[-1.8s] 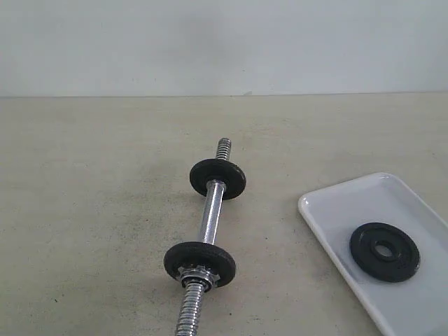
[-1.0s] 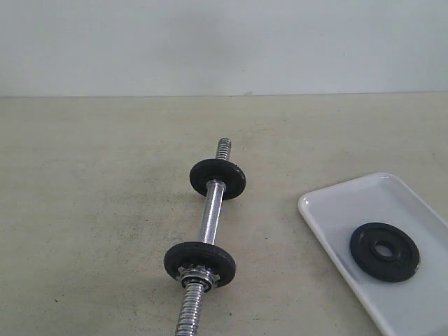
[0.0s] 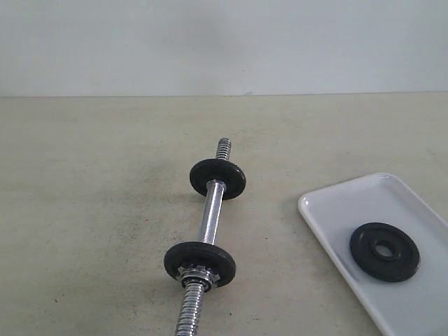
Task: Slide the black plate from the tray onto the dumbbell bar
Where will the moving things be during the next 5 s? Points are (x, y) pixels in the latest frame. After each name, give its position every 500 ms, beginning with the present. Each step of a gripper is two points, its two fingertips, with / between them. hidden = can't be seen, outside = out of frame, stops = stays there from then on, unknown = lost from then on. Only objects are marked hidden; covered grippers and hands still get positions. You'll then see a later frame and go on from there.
robot's left gripper: outside outside outside (47, 171)/(49, 172) (94, 177)/(96, 178) (133, 192)/(134, 192) (182, 171)/(183, 172) (181, 172)/(208, 176) (193, 199)/(222, 200) (210, 198)/(238, 198) (211, 198)/(235, 199)
robot's right gripper: outside outside outside outside (399, 193)/(399, 193) (390, 199)/(390, 199) (388, 198)/(388, 198) (385, 195)/(385, 195) (383, 195)/(383, 195) (381, 194)/(381, 194) (378, 192)/(378, 192)

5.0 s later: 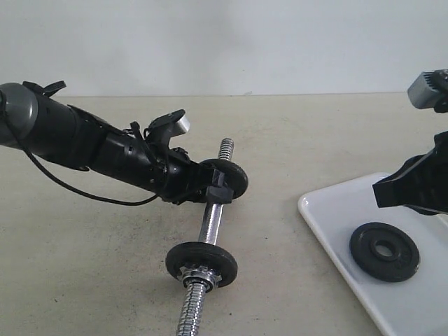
chrome dumbbell with black plates: (210, 225) (193, 225) (176, 225) (167, 221) (159, 225) (153, 230) (153, 236) (151, 244) (150, 249) stops
robot's left gripper: (211, 198)/(235, 199) (216, 200)/(230, 203) (203, 218)/(212, 226) (182, 235)/(189, 245) (170, 239)/(172, 254) (157, 238)/(157, 254) (147, 231)/(148, 269) (181, 220)/(190, 257) (191, 222)/(200, 257) (187, 227)/(192, 262) (186, 246)/(188, 265)

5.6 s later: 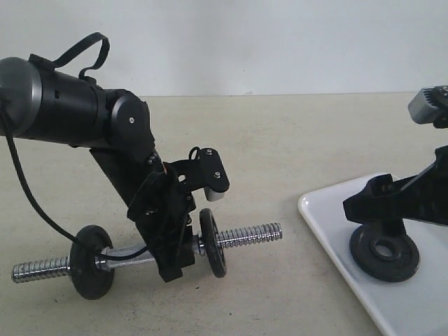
black weight plate: (384, 251) (384, 251) (384, 251) (384, 251) (384, 251) (384, 251) (384, 252) (382, 256) (381, 262) (386, 259) (388, 257)
robot's right gripper: (346, 210)/(413, 195) (345, 244)/(404, 229) (354, 254)/(410, 232) (354, 248)/(414, 224) (354, 256)/(413, 232) (353, 265)/(412, 244) (353, 265)/(411, 245) (342, 263)/(393, 249) (348, 277)/(406, 260) (361, 276)/(424, 260) (360, 271)/(424, 256)

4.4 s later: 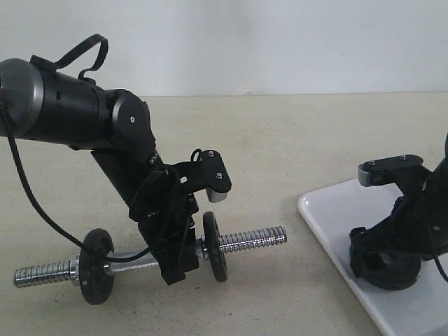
black weight plate: (385, 259) (387, 257) (389, 255) (390, 254) (391, 253) (380, 246) (352, 230) (325, 212) (316, 217) (300, 222) (288, 225)
chrome dumbbell with black plates: (153, 256) (153, 256) (153, 256) (153, 256) (153, 256) (151, 257) (148, 261) (145, 263) (142, 260) stops
robot's left gripper: (192, 253)/(194, 269) (192, 253)/(194, 269) (192, 253)/(194, 269) (192, 253)/(194, 269) (192, 253)/(194, 269) (192, 253)/(194, 270) (188, 258)/(190, 275) (185, 259)/(186, 276) (181, 252)/(182, 269) stops
robot's right gripper: (359, 276)/(422, 261) (361, 272)/(424, 257) (359, 270)/(424, 258) (357, 264)/(421, 254) (357, 261)/(413, 255) (355, 260)/(411, 255) (318, 239)/(365, 253) (303, 197)/(331, 225) (296, 199)/(318, 229) (281, 206)/(303, 233) (268, 209)/(291, 235)

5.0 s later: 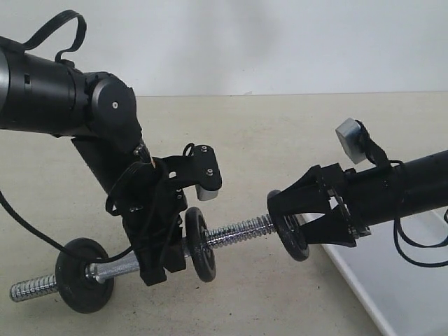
black weight plate: (288, 225) (285, 223) (282, 220) (280, 218) (278, 216) (274, 213) (260, 212) (254, 209) (243, 210) (223, 223) (214, 229)
chrome dumbbell with black plates: (142, 259) (142, 259) (142, 260) (142, 259) (143, 257) (143, 254) (145, 252) (146, 250) (147, 249) (144, 253) (144, 253)
robot's left gripper: (181, 251)/(182, 269) (181, 252)/(181, 269) (181, 252)/(181, 269) (180, 249)/(181, 267) (181, 248)/(181, 266) (182, 243)/(183, 260) (182, 241)/(183, 258) (183, 237)/(184, 255) (185, 236)/(187, 254) (183, 239)/(184, 257) (181, 239)/(182, 257)
robot's right gripper: (268, 209)/(291, 235) (267, 193)/(289, 218) (260, 204)/(283, 227) (260, 204)/(283, 227) (258, 199)/(282, 224) (255, 196)/(275, 224) (245, 194)/(266, 223) (234, 190)/(255, 218) (221, 191)/(244, 219) (200, 208)/(229, 232) (198, 208)/(229, 232)

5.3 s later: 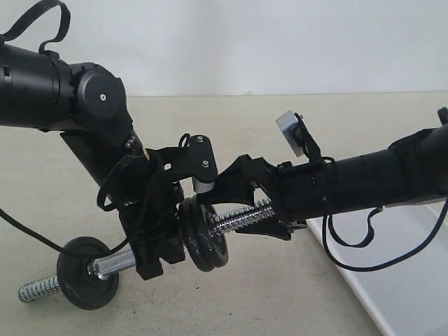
black weight plate: (209, 232) (213, 229) (220, 225) (230, 227) (234, 221) stops
chrome dumbbell with black plates: (143, 253) (147, 250) (155, 243) (160, 240) (162, 235) stops
robot's left gripper: (182, 239)/(182, 257) (184, 238)/(185, 256) (191, 226)/(193, 243) (199, 230)/(202, 246) (200, 225)/(204, 241) (200, 207)/(209, 240) (193, 181)/(207, 217) (177, 96)/(196, 117) (107, 75)/(132, 98) (3, 190)/(25, 207) (11, 261)/(29, 271)
robot's right gripper: (196, 197)/(231, 226) (253, 167)/(275, 203) (272, 153)/(290, 183) (283, 162)/(283, 162) (283, 163)/(283, 163) (283, 159)/(283, 160) (302, 129)/(302, 129) (402, 56)/(402, 56) outside outside outside

